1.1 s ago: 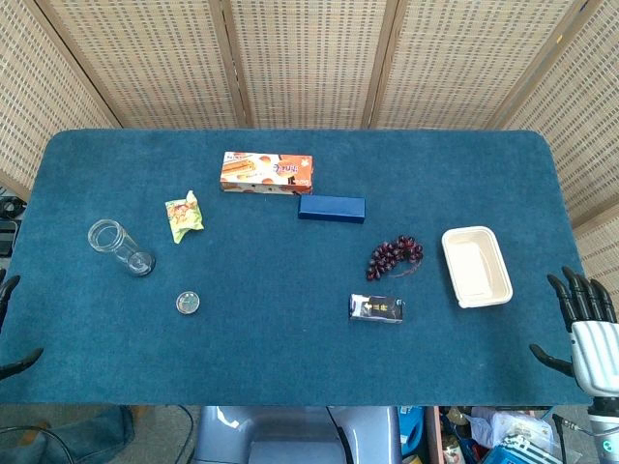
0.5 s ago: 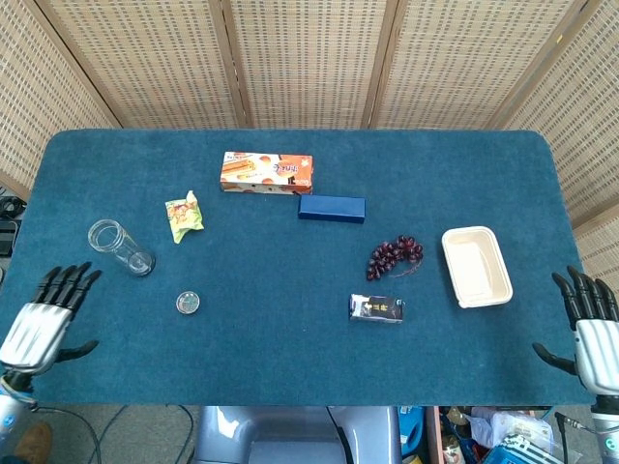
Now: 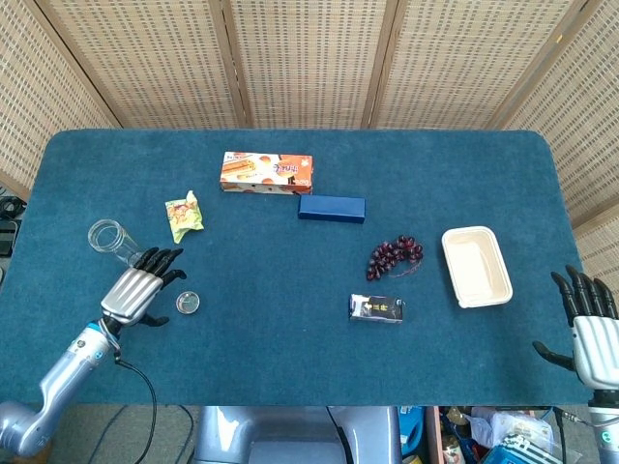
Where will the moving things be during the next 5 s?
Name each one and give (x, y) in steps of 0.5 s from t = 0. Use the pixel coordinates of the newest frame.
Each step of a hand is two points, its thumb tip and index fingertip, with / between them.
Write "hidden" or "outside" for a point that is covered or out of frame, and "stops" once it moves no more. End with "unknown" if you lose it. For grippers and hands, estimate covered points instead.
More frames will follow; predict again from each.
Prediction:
small round metal tea strainer: (188, 303) (188, 303) (188, 303) (188, 301) (188, 300) (190, 298) (194, 284) (160, 241) (98, 226) (93, 230) (98, 230)
left hand: (168, 319)/(185, 276) (172, 307)/(181, 285) (183, 305)/(188, 292) (186, 303)/(190, 294) (187, 302)/(189, 294) (189, 300)/(191, 293) (192, 285)/(194, 278) (159, 241)/(160, 234) (96, 225)/(96, 217) (90, 229)/(90, 223) (95, 230)/(97, 220)

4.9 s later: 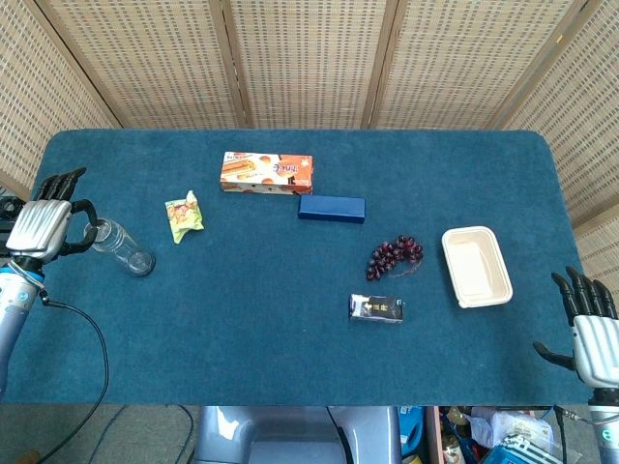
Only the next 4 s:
left hand: (95, 230)/(95, 223) (95, 228)/(105, 205) (93, 228)/(97, 176) (79, 242)/(97, 206) (75, 243)/(101, 225) (83, 244)/(107, 229) (87, 244)/(112, 229) stops

